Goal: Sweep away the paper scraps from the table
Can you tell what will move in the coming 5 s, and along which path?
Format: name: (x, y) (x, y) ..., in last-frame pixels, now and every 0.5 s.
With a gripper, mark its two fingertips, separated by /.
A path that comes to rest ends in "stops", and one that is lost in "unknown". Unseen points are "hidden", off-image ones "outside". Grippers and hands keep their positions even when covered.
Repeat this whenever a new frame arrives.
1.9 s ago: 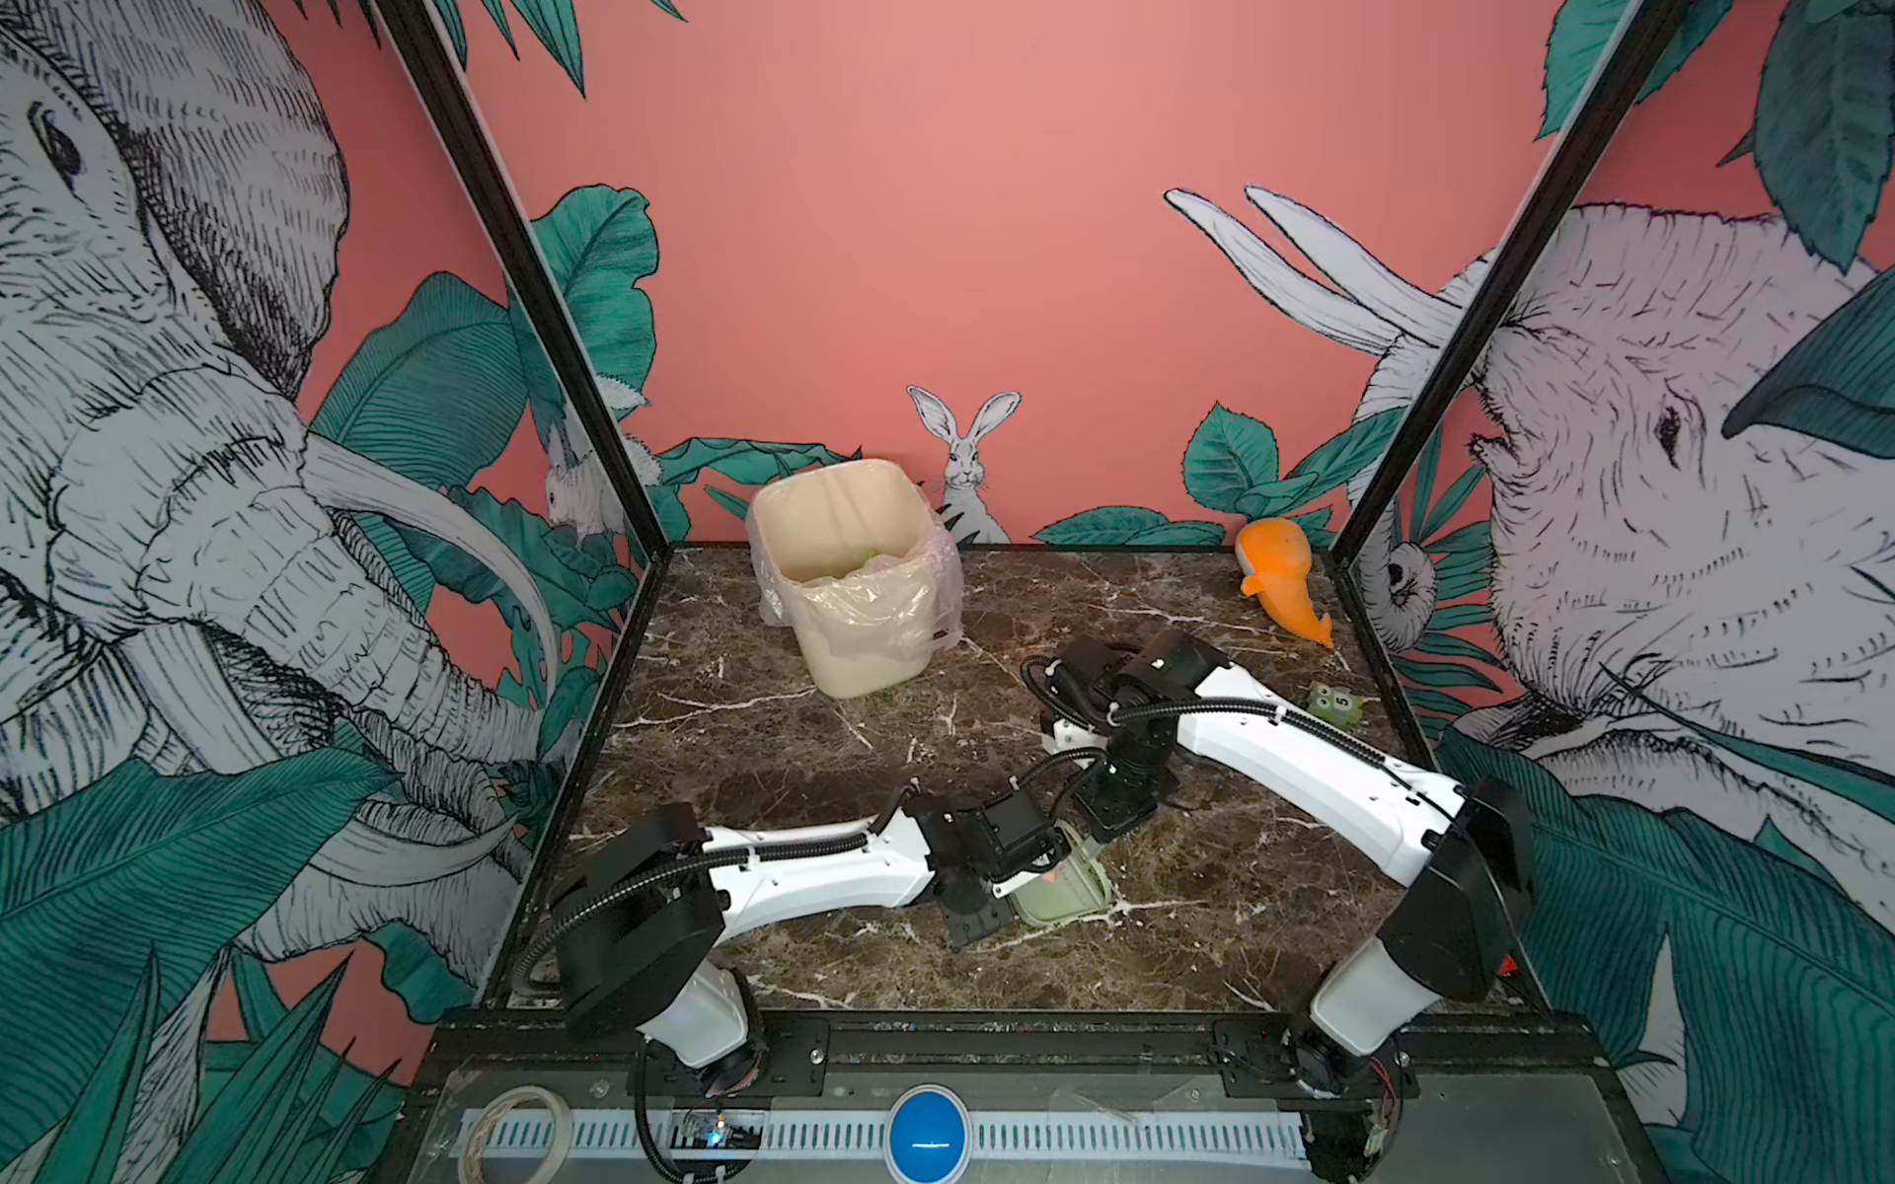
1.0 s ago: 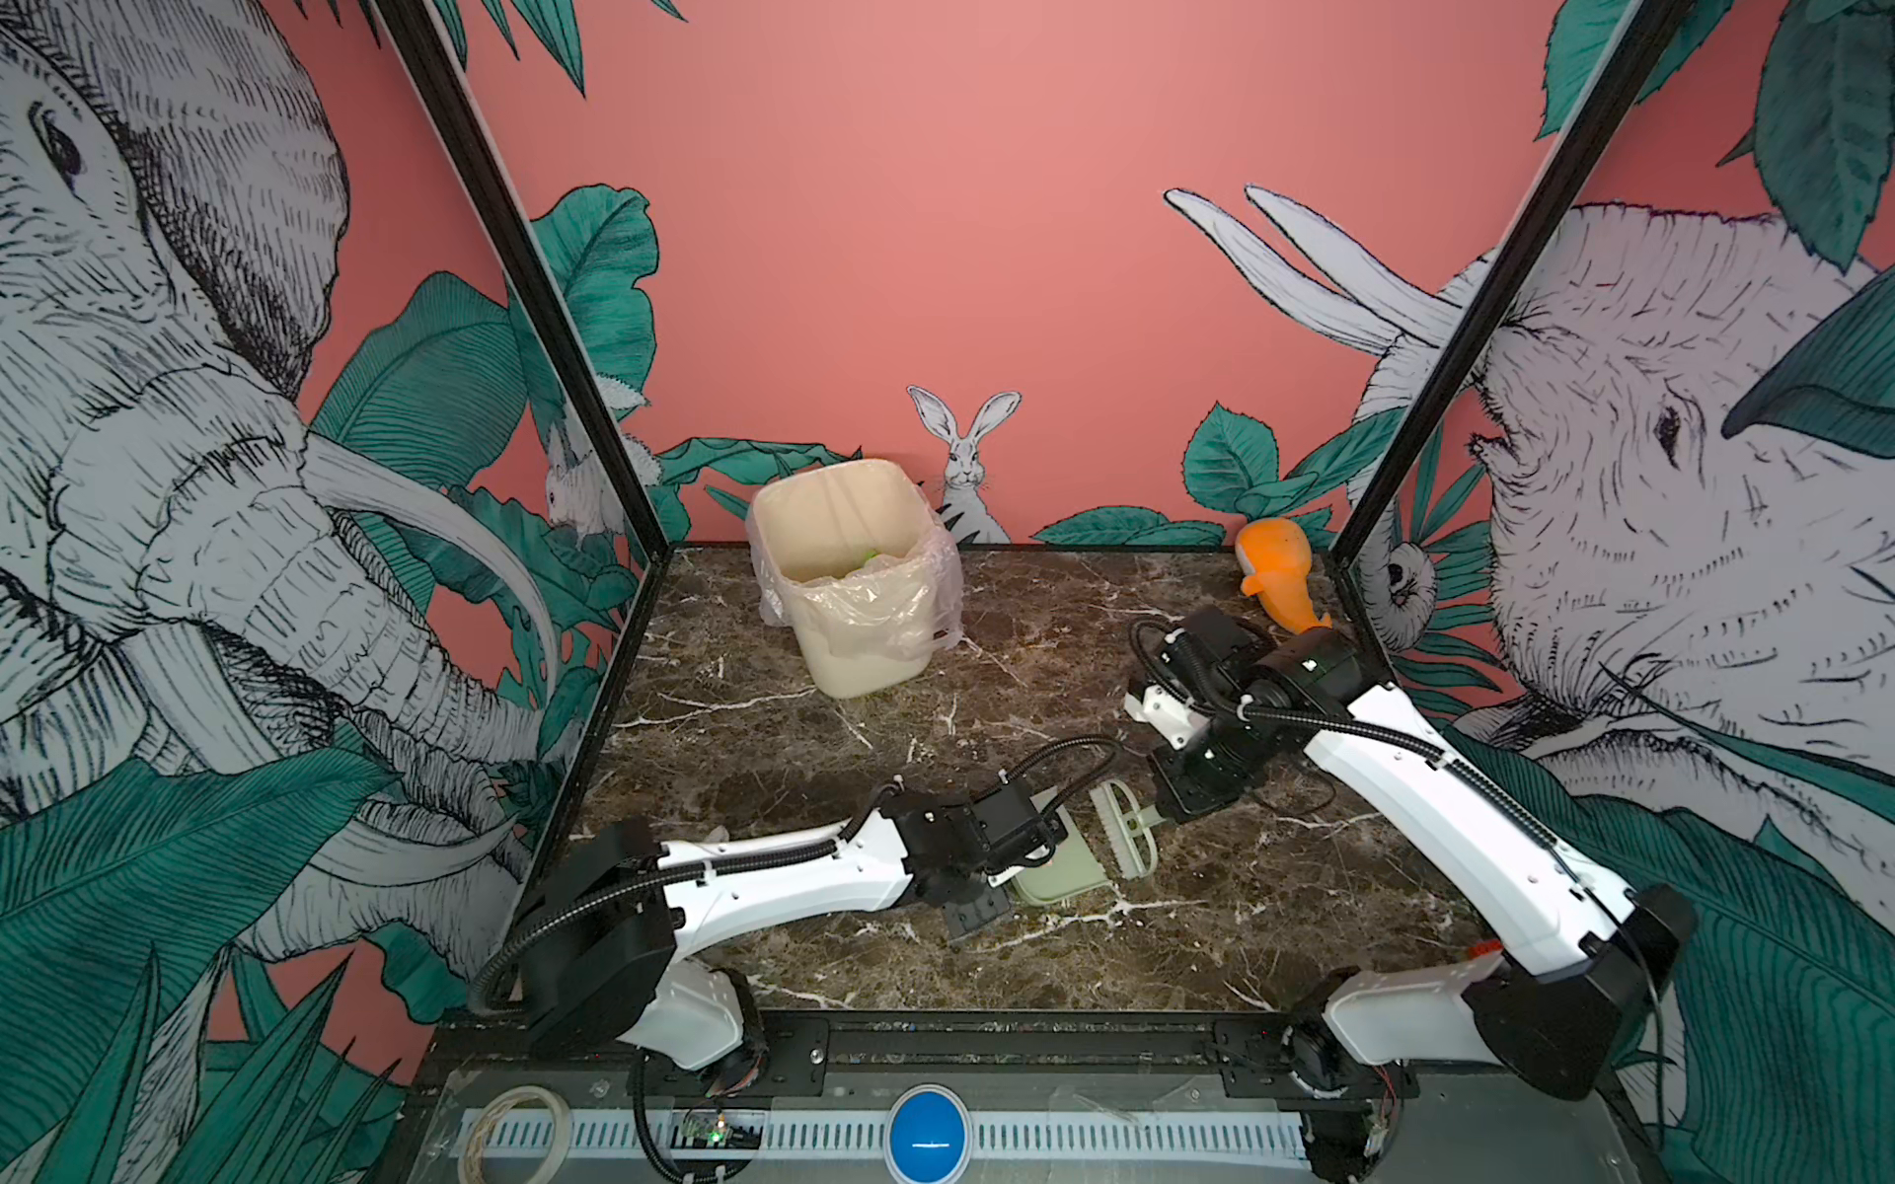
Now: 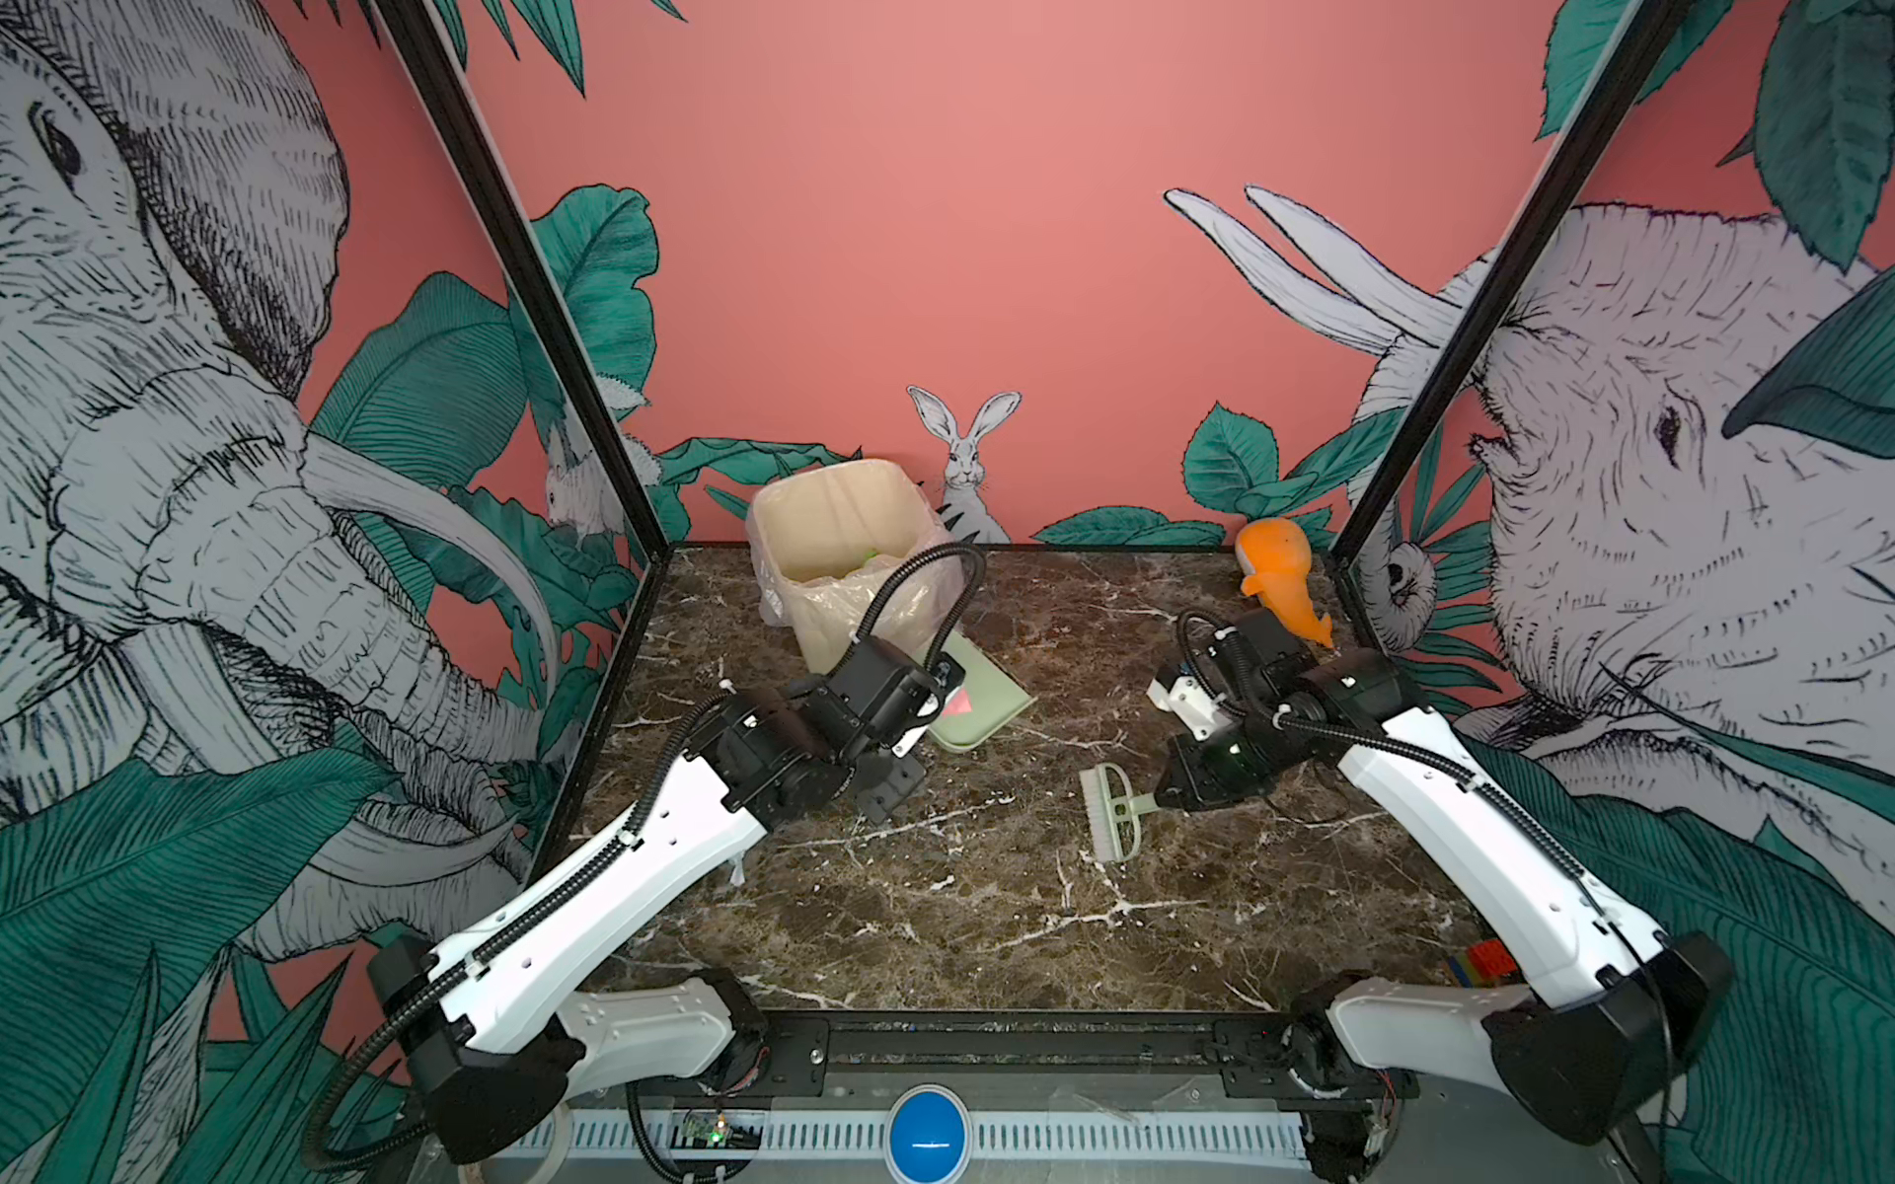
green dustpan: (959, 702) (862, 626) (789, 572) (773, 532) (786, 518) (825, 503) (836, 497) (828, 501) (815, 479) (792, 495) (835, 555)
green hand brush: (1122, 811) (1138, 817) (1146, 814) (1148, 817) (1149, 820) (1149, 820) (1144, 822) (1138, 823) (1128, 823) (1030, 837) (848, 843)
pink paper scrap: (956, 702) (862, 624) (786, 575) (772, 537) (776, 530) hidden hidden hidden hidden hidden hidden
robot's left gripper: (888, 748)/(898, 757) (806, 681)/(818, 689) (729, 638)/(743, 642) (716, 581)/(730, 587) (729, 559)/(740, 567) (747, 541)/(754, 552) (761, 533)/(764, 545) (760, 526)/(761, 538) (756, 502)/(758, 515) (739, 557)/(750, 566) (786, 630)/(799, 636)
robot's right gripper: (1159, 798)/(1160, 798) (1176, 804)/(1177, 804) (1186, 805)/(1187, 805) (1187, 805)/(1189, 806) (1189, 808)/(1191, 808) (1190, 809)/(1192, 809) (1186, 809)/(1187, 809) (1181, 809)/(1182, 809) (1174, 808)/(1176, 809) (1075, 824)/(1076, 824) (895, 827)/(896, 826)

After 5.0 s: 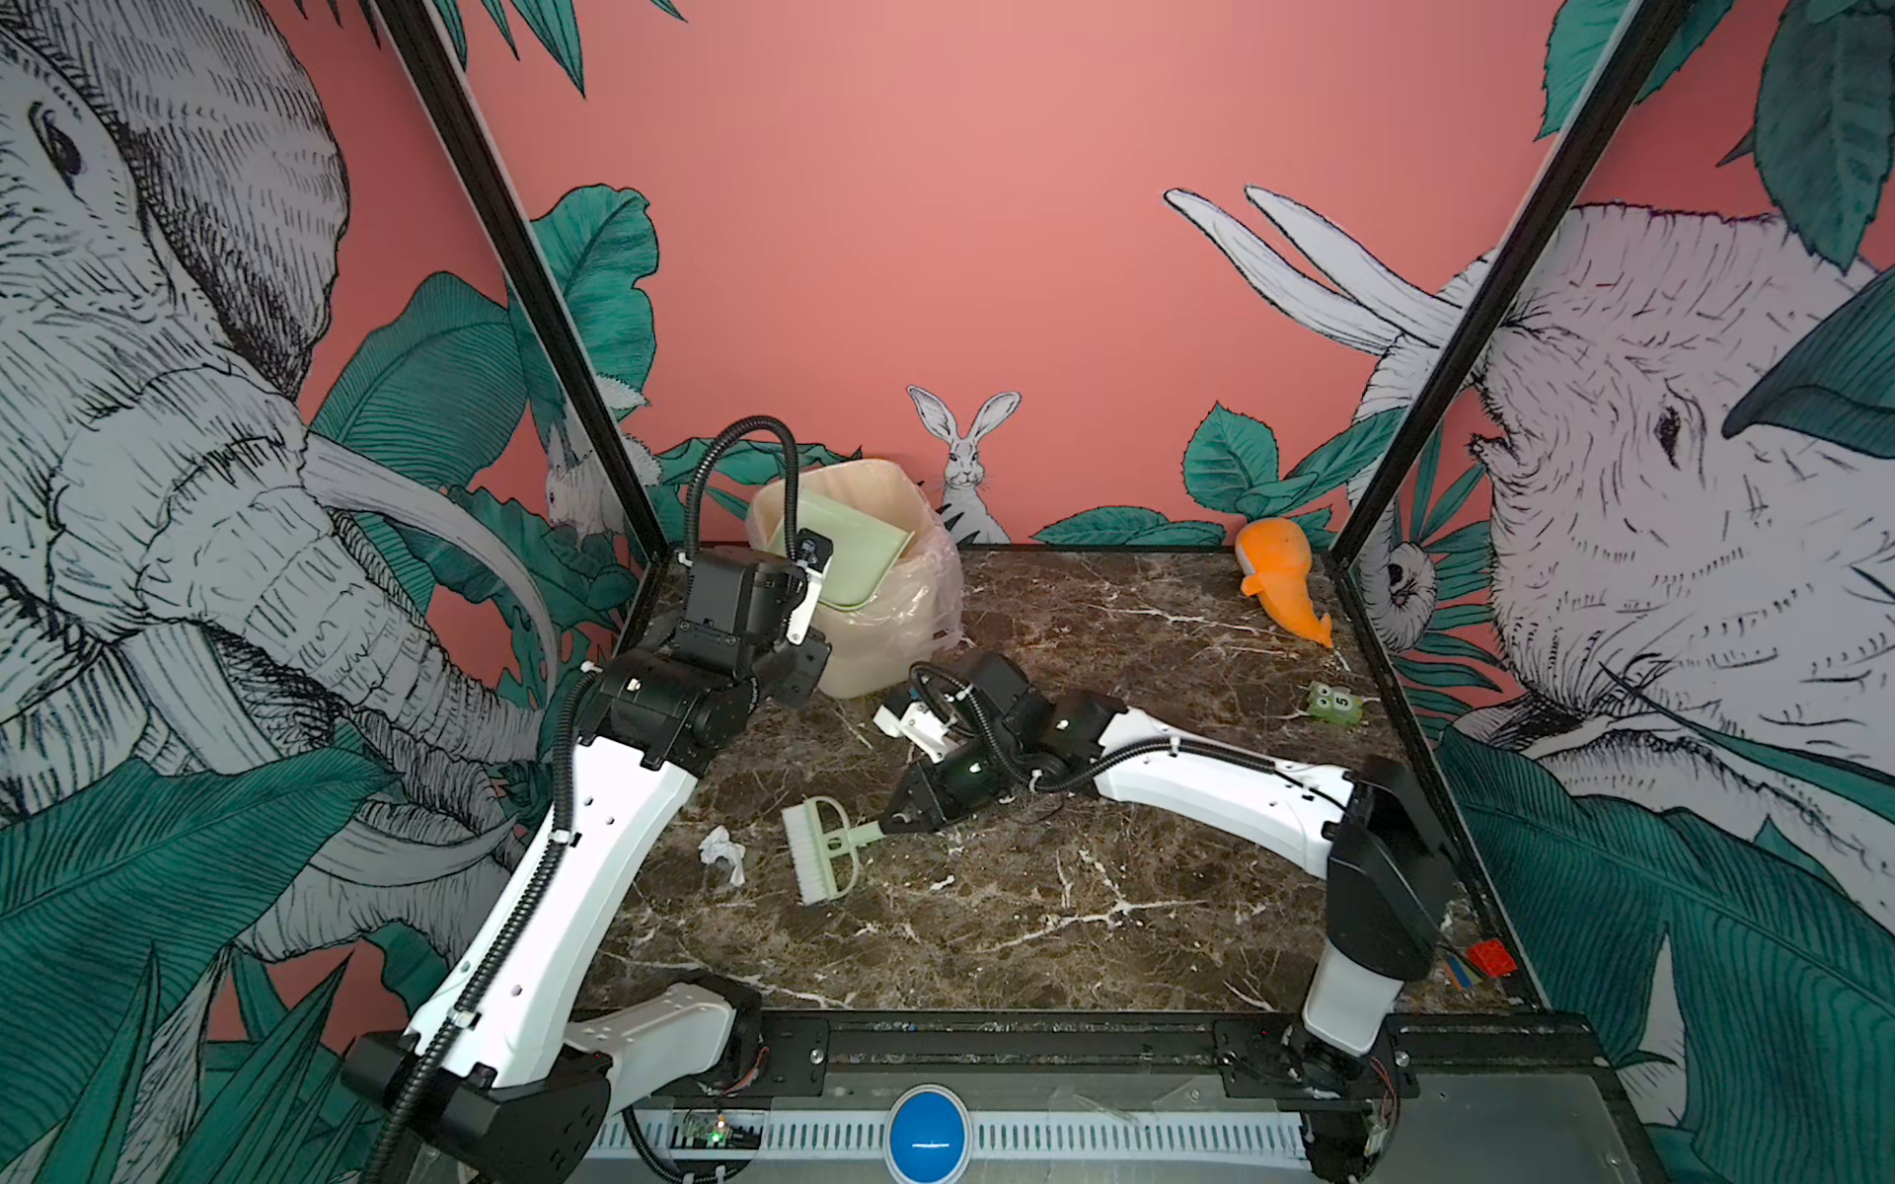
green dustpan: (838, 559) (845, 560) (847, 563) (847, 565) (847, 567) (847, 570) (851, 588) (869, 617) (932, 727) (985, 817) (993, 863)
green hand brush: (835, 844) (753, 832) (735, 814) (813, 801) (891, 788) (861, 784) (857, 852) (1001, 846) (1090, 838) (1127, 801) (1115, 765)
white paper scrap: (722, 855) (722, 855) (735, 854) (780, 847) (826, 841) (850, 838) (862, 837) (994, 828) (1030, 815) (1044, 811) (1045, 811)
robot's left gripper: (788, 630)/(801, 636) (799, 633)/(812, 639) (795, 635)/(808, 641) (792, 638)/(805, 645) (793, 642)/(806, 648) (794, 644)/(807, 650) (801, 662)/(814, 668) (815, 685)/(827, 691) (865, 757)/(875, 766) (923, 852)/(931, 862) (928, 894)/(937, 904)
robot's right gripper: (884, 827)/(885, 827) (797, 813)/(798, 813) (760, 800)/(760, 801) (785, 806)/(786, 807) (918, 789)/(919, 790) (895, 775)/(896, 775) (897, 836)/(899, 837) (1040, 831)/(1041, 832) (1133, 830)/(1135, 830) (1159, 782)/(1161, 782) (1126, 743)/(1127, 742)

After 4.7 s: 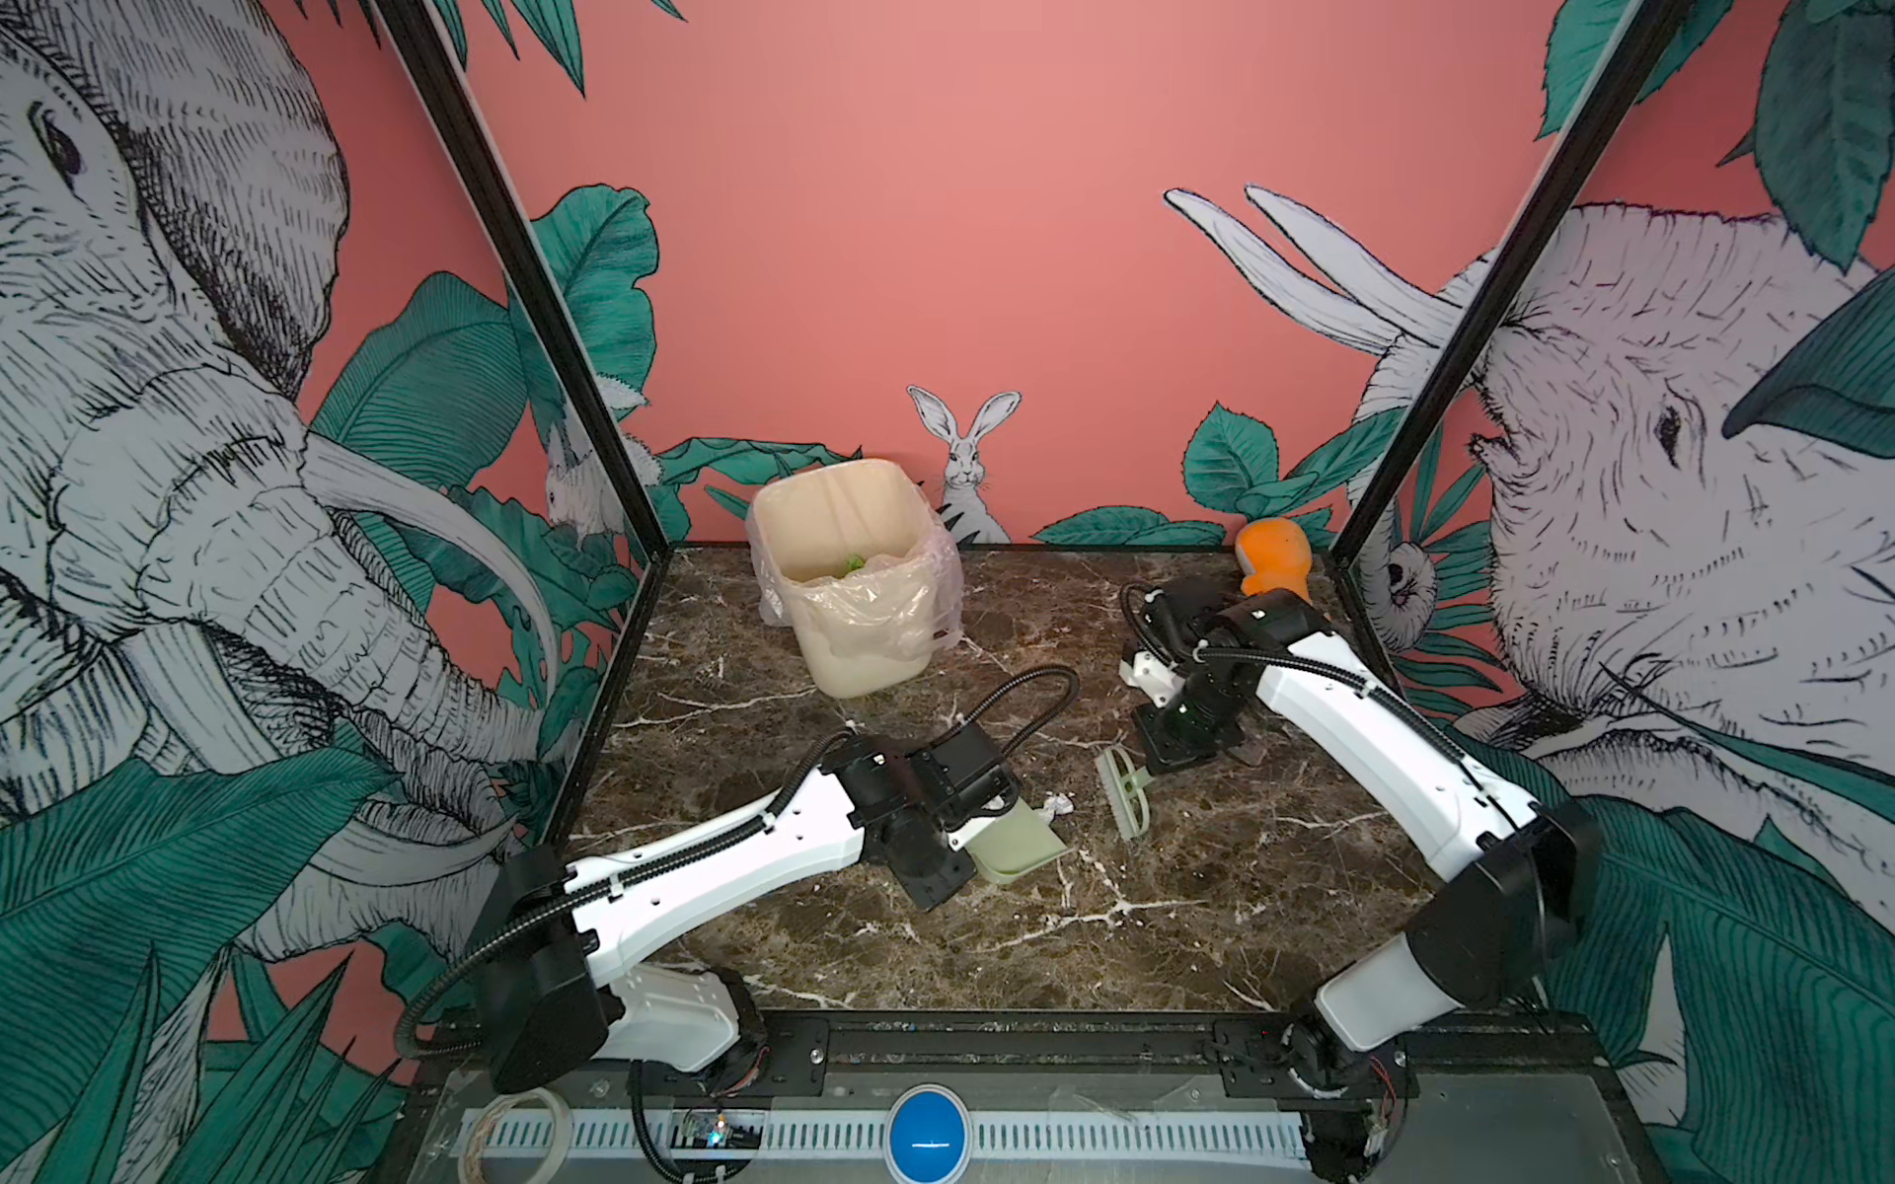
green dustpan: (1001, 844) (989, 873) (991, 873) (997, 869) (1002, 855) (1003, 794) (979, 687) (922, 607) (858, 562) (817, 525) (818, 507)
green hand brush: (1131, 784) (1107, 755) (1090, 772) (1067, 792) (1068, 786) (1110, 770) (1144, 772) (1141, 780) (1142, 790) (1143, 801) (1142, 809)
white paper scrap: (1045, 811) (1045, 811) (1045, 811) (1042, 820) hidden hidden (974, 697) (918, 616) (859, 571) (823, 545) hidden
robot's left gripper: (932, 868)/(940, 879) (921, 899)/(929, 910) (929, 898)/(937, 908) (928, 903)/(936, 913) (933, 894)/(941, 904) (938, 844)/(947, 854) (910, 736)/(922, 745) (847, 646)/(859, 652) (792, 598)/(804, 604) (746, 559)/(756, 568) (753, 532)/(758, 544)
robot's right gripper: (1150, 770)/(1151, 769) (1119, 735)/(1120, 735) (1100, 747)/(1102, 746) (1050, 785)/(1051, 784) (1058, 779)/(1060, 778) (1160, 732)/(1161, 731) (1179, 763)/(1181, 763) (1183, 772)/(1185, 772) (1185, 781)/(1187, 781) stops

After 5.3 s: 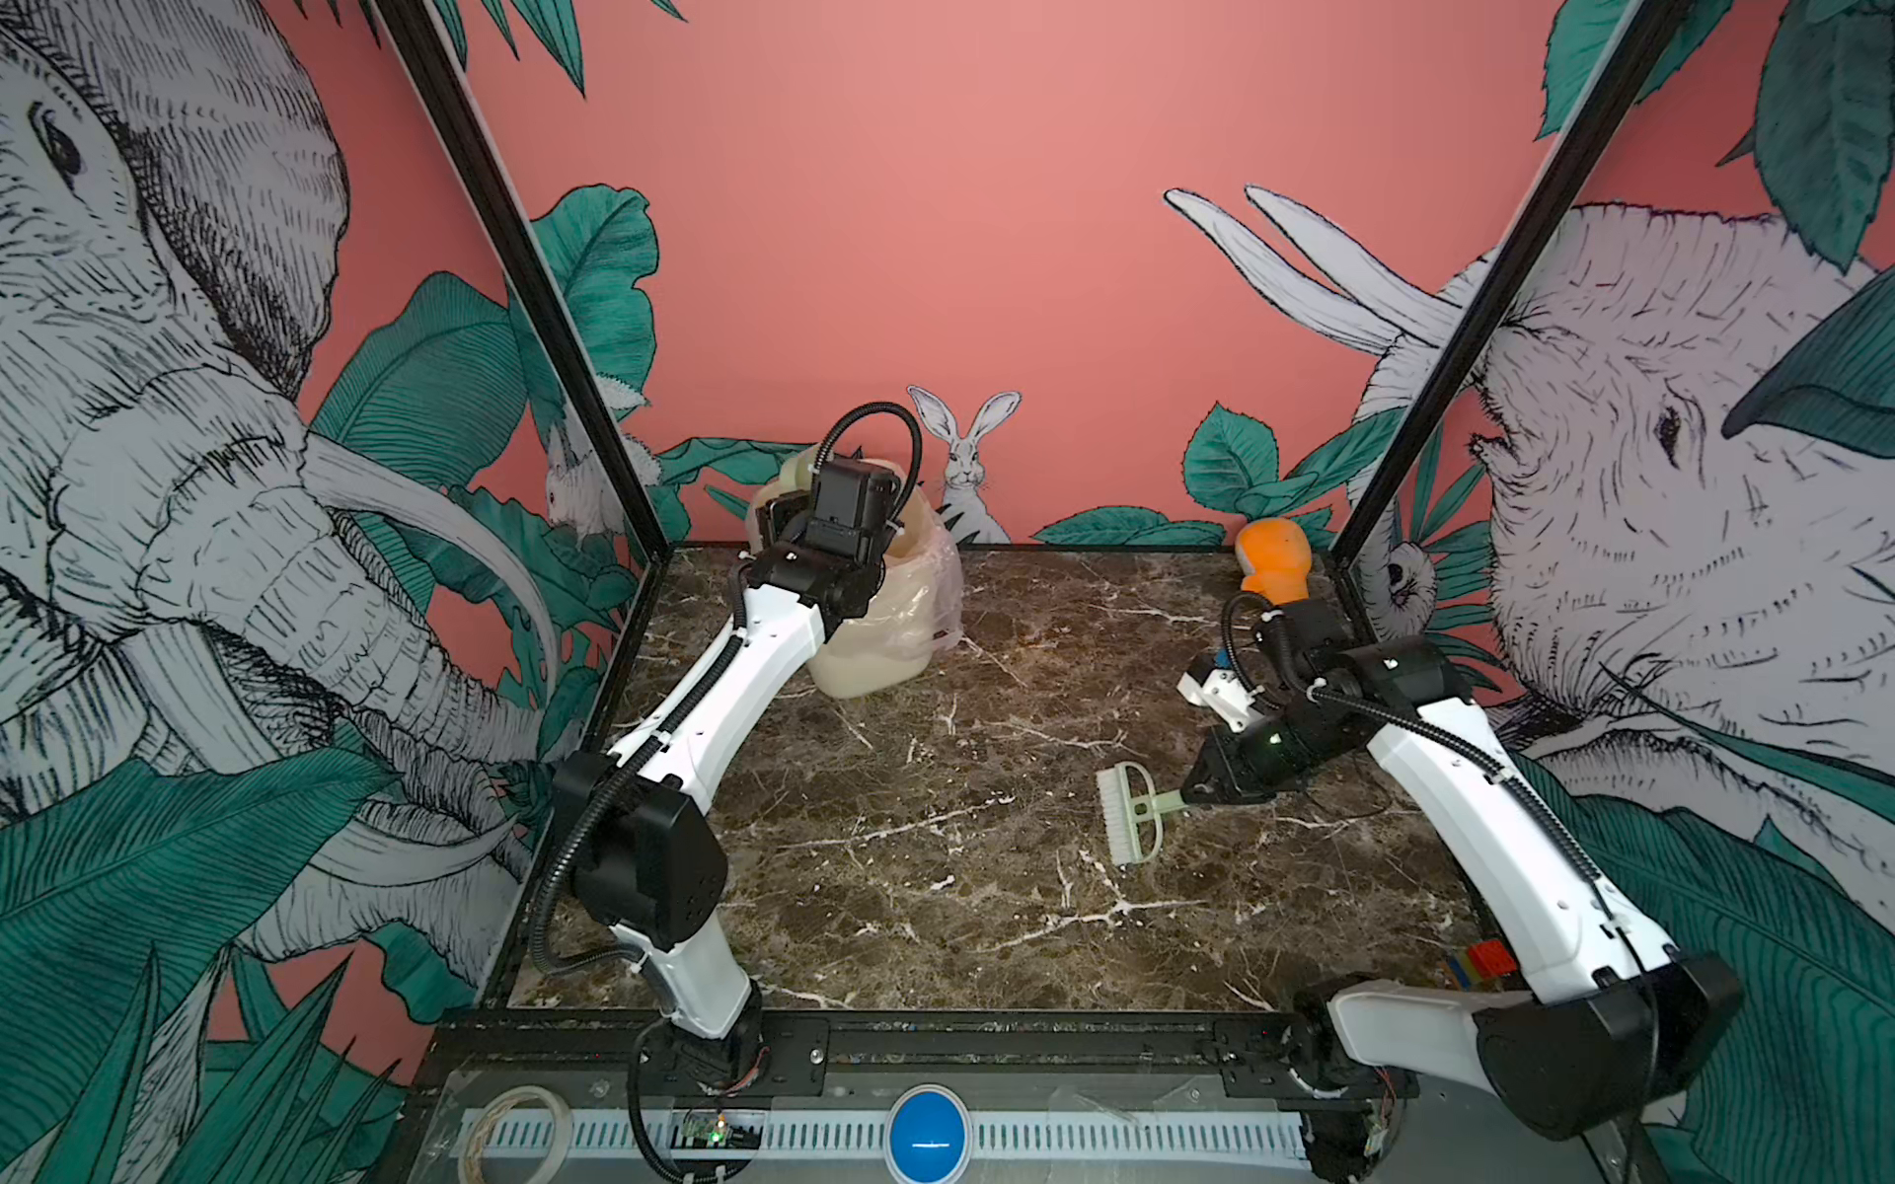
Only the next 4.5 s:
green dustpan: (829, 503) (838, 473) (903, 504) (1030, 657) (1025, 743) (1018, 768) stops
green hand brush: (1140, 811) (1144, 797) (1150, 763) (1149, 719) (1138, 749) stops
robot's left gripper: (762, 513)/(764, 525) (749, 491)/(751, 503) (852, 521)/(859, 533) (962, 695)/(970, 705) (974, 786)/(982, 794) (947, 793)/(997, 834) (839, 697)/(906, 727) (731, 709)/(802, 720) (730, 708)/(801, 710) unknown
robot's right gripper: (1185, 795)/(1186, 795) (1184, 795)/(1186, 795) (1191, 752)/(1193, 752) (1188, 720)/(1189, 721) (1186, 751)/(1197, 761) (1201, 764)/(1242, 787) (1232, 727)/(1303, 736) (1202, 724)/(1270, 719) (1201, 717)/(1270, 711) unknown

